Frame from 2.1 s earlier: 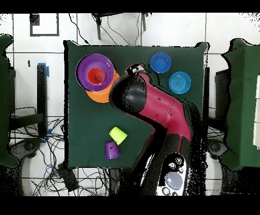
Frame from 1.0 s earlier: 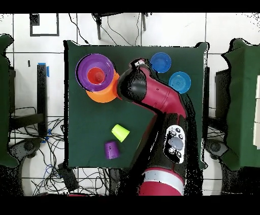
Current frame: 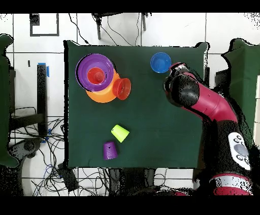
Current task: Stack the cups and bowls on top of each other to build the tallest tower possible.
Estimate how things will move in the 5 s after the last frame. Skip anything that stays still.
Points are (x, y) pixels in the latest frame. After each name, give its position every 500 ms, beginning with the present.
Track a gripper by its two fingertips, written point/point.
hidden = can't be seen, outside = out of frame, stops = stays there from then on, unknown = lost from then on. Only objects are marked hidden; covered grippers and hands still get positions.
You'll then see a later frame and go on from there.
gripper: (182, 65)/(186, 73) (181, 71)/(185, 78) (173, 73)/(177, 80) (170, 75)/(175, 81) (168, 74)/(172, 80) (159, 69)/(164, 75) (157, 65)/(162, 71) (159, 62)/(164, 68) (161, 62)/(165, 68) stops

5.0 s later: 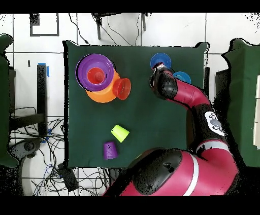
gripper: (161, 64)/(165, 70) (162, 62)/(166, 68) (166, 57)/(170, 64) (167, 55)/(171, 62) (164, 58)/(168, 64) (157, 61)/(160, 68) (155, 64)/(159, 71) (156, 66)/(159, 72) (157, 68)/(160, 75) (164, 66)/(167, 73) (164, 67)/(166, 73)

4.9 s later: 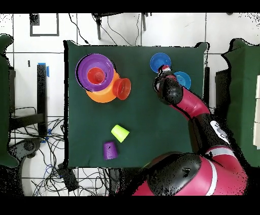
dark blue bowl: (160, 63) (160, 63) (153, 63) (150, 60) (150, 57) (143, 47) (139, 36) (131, 34) (118, 33) (101, 32) (88, 43)
gripper: (165, 66)/(168, 73) (158, 70)/(160, 77) (156, 70)/(156, 70) (152, 68)/(152, 68) (154, 65)/(154, 65) (148, 55)/(148, 55) (144, 44)/(144, 44) (135, 46)/(135, 46) (120, 42)/(120, 42) (100, 42)/(100, 42) (88, 55)/(88, 55)

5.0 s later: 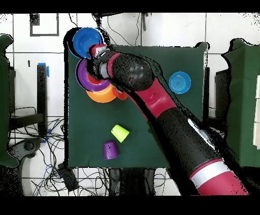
dark blue bowl: (88, 43) (83, 56) (84, 62) (84, 68) (87, 73) (89, 75) (88, 77) (88, 77) (91, 74) (93, 71) (93, 71)
gripper: (88, 55)/(88, 55) (84, 67)/(84, 67) (85, 72)/(85, 72) (85, 78)/(85, 78) (87, 83)/(87, 83) (92, 83)/(92, 83) (91, 85)/(91, 85) (91, 87)/(91, 87) (93, 83)/(93, 83) (95, 80)/(95, 80) (95, 80)/(95, 80)

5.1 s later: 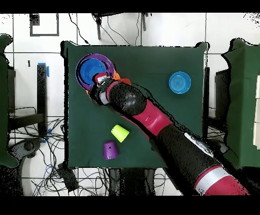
dark blue bowl: (93, 71) (93, 73) (96, 73) (100, 71) (100, 71) (100, 71) (100, 71) (100, 70) (99, 69) (96, 69) (92, 70)
gripper: (95, 81)/(95, 81) (94, 83)/(94, 83) (98, 82)/(98, 82) (102, 80)/(102, 80) (102, 80)/(102, 80) (102, 80)/(102, 80) (102, 80)/(102, 80) (102, 79)/(102, 79) (102, 78)/(102, 78) (98, 78)/(98, 78) (94, 79)/(94, 79)

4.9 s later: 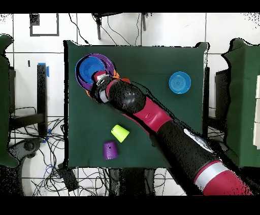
gripper: (95, 79)/(95, 79) (94, 79)/(94, 79) (94, 79)/(94, 79) (94, 80)/(94, 80) (95, 78)/(95, 78) (95, 79)/(95, 79) (95, 79)/(95, 79) (93, 77)/(96, 85) (92, 79)/(95, 87) (96, 75)/(99, 83) (96, 70)/(100, 78)

